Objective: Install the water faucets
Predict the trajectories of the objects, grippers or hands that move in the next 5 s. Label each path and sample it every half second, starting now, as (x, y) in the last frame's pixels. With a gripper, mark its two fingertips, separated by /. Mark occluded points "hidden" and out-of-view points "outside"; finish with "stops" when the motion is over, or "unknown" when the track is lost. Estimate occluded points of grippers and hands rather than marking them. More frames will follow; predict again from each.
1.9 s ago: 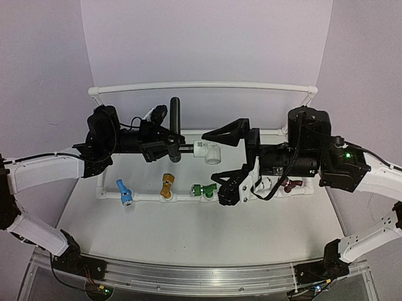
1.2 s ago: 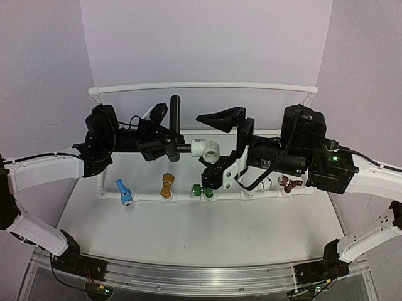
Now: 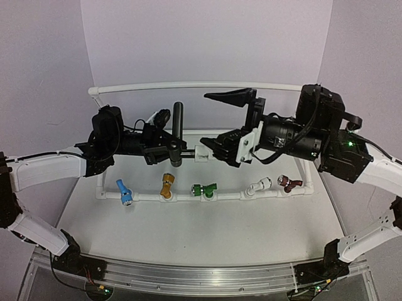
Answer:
dark metal faucet: (174, 141) (177, 140) (177, 141) (175, 133) (169, 121) (157, 128) (164, 125) (171, 124) (178, 133) (177, 133) (171, 125)
white plastic elbow fitting: (208, 152) (210, 148) (207, 151) (204, 153) (203, 153) (198, 156) (203, 145) (207, 140) (211, 145) (210, 147) (205, 148)
left gripper: (187, 143)/(186, 147) (189, 142)/(188, 145) (188, 142)/(188, 146) (188, 141)/(187, 144) (185, 129)/(184, 131) (173, 131)/(173, 126) (177, 127)/(177, 129) (183, 128)/(182, 133) (189, 134)/(189, 138) (189, 136)/(188, 140) (185, 134)/(183, 136)
right gripper: (204, 95)/(200, 140) (201, 152)/(209, 173) (193, 148)/(199, 164) (193, 141)/(202, 161) (195, 143)/(194, 163) (195, 145)/(187, 168) (196, 118)/(195, 155) (214, 123)/(218, 167) (204, 130)/(207, 154) (203, 140)/(205, 156) (199, 138)/(200, 157)

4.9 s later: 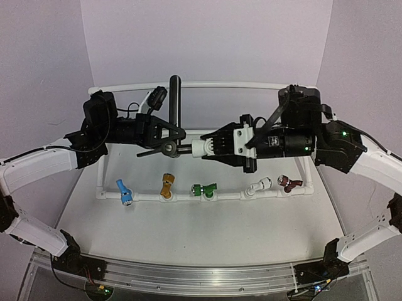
dark metal faucet: (173, 125) (166, 125) (163, 134) (170, 125) (174, 124) (171, 122) (165, 123) (159, 124) (164, 128) (172, 124) (177, 124)
white plastic elbow fitting: (206, 148) (201, 150) (197, 160) (206, 144) (209, 138) (207, 141) (202, 146) (196, 150) (202, 154) (209, 144) (212, 137)
left gripper: (186, 134)/(185, 137) (179, 134)/(178, 136) (174, 139)/(174, 141) (182, 131)/(182, 134) (187, 127)/(186, 131) (186, 128)/(185, 132) (180, 128)/(179, 128) (174, 128)/(174, 124) (178, 133)/(178, 130) (186, 129)/(186, 132) (190, 127)/(190, 131)
right gripper: (200, 137)/(202, 157) (196, 141)/(196, 154) (204, 126)/(203, 129) (229, 92)/(225, 128) (212, 122)/(216, 161) (203, 130)/(205, 153) (198, 136)/(199, 155) (193, 141)/(194, 157) (197, 134)/(196, 150) (215, 109)/(214, 147) (211, 110)/(209, 147)

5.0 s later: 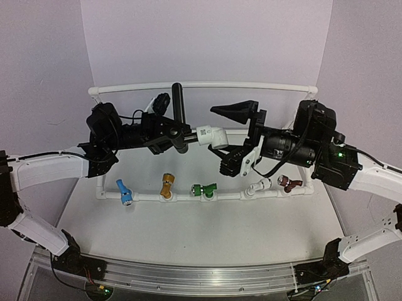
dark metal faucet: (178, 124) (180, 132) (182, 139) (181, 139) (180, 137) (180, 137) (178, 138) (174, 138) (173, 133) (177, 130) (174, 123)
white plastic elbow fitting: (212, 137) (215, 142) (214, 153) (214, 151) (213, 150) (212, 150) (209, 155) (205, 158) (204, 159) (205, 161) (205, 153)
left gripper: (190, 127)/(190, 131) (192, 134)/(192, 139) (193, 144)/(193, 147) (193, 143)/(192, 146) (192, 142)/(191, 145) (192, 142)/(191, 145) (190, 144)/(190, 148) (187, 146)/(186, 150) (187, 140)/(186, 145) (192, 137)/(190, 141) (191, 128)/(190, 133)
right gripper: (210, 110)/(209, 147) (203, 119)/(204, 154) (207, 93)/(202, 134) (214, 142)/(216, 172) (208, 162)/(214, 184) (203, 159)/(209, 179) (199, 148)/(204, 169) (200, 140)/(207, 164) (203, 147)/(208, 172) (204, 148)/(210, 174) (206, 147)/(207, 177)

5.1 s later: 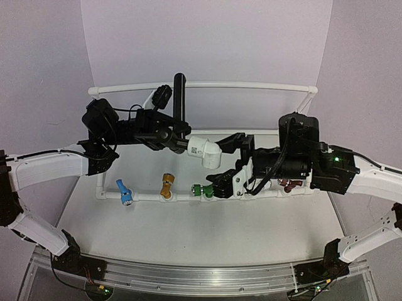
dark metal faucet: (173, 122) (175, 120) (176, 118) (175, 113) (176, 112) (176, 118) (178, 128) (178, 133) (178, 131) (178, 125) (179, 122)
white plastic elbow fitting: (205, 152) (206, 151) (205, 152) (205, 143) (209, 135) (210, 134) (209, 140) (208, 150) (207, 152) (208, 151) (209, 149)
left gripper: (191, 127)/(190, 132) (192, 125)/(191, 130) (194, 123)/(193, 128) (193, 117)/(192, 122) (192, 116)/(192, 121) (192, 122)/(191, 127) (192, 134)/(191, 139) (192, 140)/(191, 144) (192, 137)/(191, 142) (194, 132)/(193, 136) (196, 129)/(194, 133)
right gripper: (207, 147)/(206, 177) (207, 146)/(207, 182) (206, 150)/(208, 189) (205, 153)/(206, 196) (201, 151)/(205, 198) (204, 141)/(205, 187) (206, 130)/(205, 175) (205, 135)/(205, 174) (206, 143)/(207, 178) (209, 150)/(209, 187) (209, 157)/(210, 195)

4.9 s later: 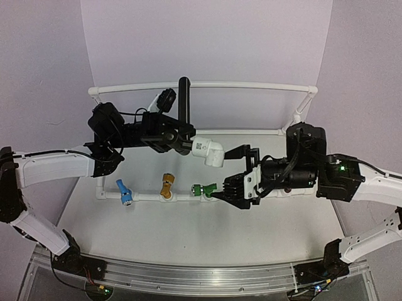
dark metal faucet: (179, 123) (180, 119) (182, 120) (184, 127) (185, 139) (183, 141) (177, 145) (174, 144) (174, 140) (173, 131) (158, 141)
white plastic elbow fitting: (209, 151) (212, 141) (214, 135) (214, 135) (213, 150) (209, 162) (206, 166) (204, 164) (204, 164) (199, 149) (181, 147)
left gripper: (195, 130)/(194, 134) (197, 124)/(195, 129) (197, 124)/(196, 129) (197, 131)/(197, 135) (198, 145)/(197, 149) (194, 149)/(193, 152) (189, 155)/(188, 157) (185, 151)/(184, 153) (185, 141)/(184, 144) (180, 133)/(179, 136) (162, 141)/(159, 145)
right gripper: (210, 157)/(210, 194) (207, 156)/(208, 196) (206, 149)/(208, 193) (207, 147)/(208, 190) (206, 138)/(206, 176) (205, 151)/(206, 173) (202, 156)/(203, 176) (203, 154)/(204, 179) (209, 154)/(211, 189) (225, 129)/(218, 168) (234, 122)/(222, 159)

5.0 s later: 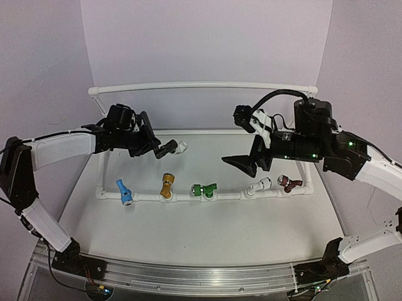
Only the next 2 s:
dark metal faucet: (156, 142) (158, 161) (163, 161) stops
white plastic elbow fitting: (180, 147) (174, 161) (181, 158) stops
left gripper: (161, 142)/(158, 146) (158, 158)/(152, 164) (163, 150)/(144, 166) (154, 130)/(135, 145) (129, 143)/(121, 150)
right gripper: (235, 122)/(222, 158) (235, 124)/(223, 161) (239, 122)/(225, 156) (271, 113)/(249, 130) (286, 135)/(276, 140)

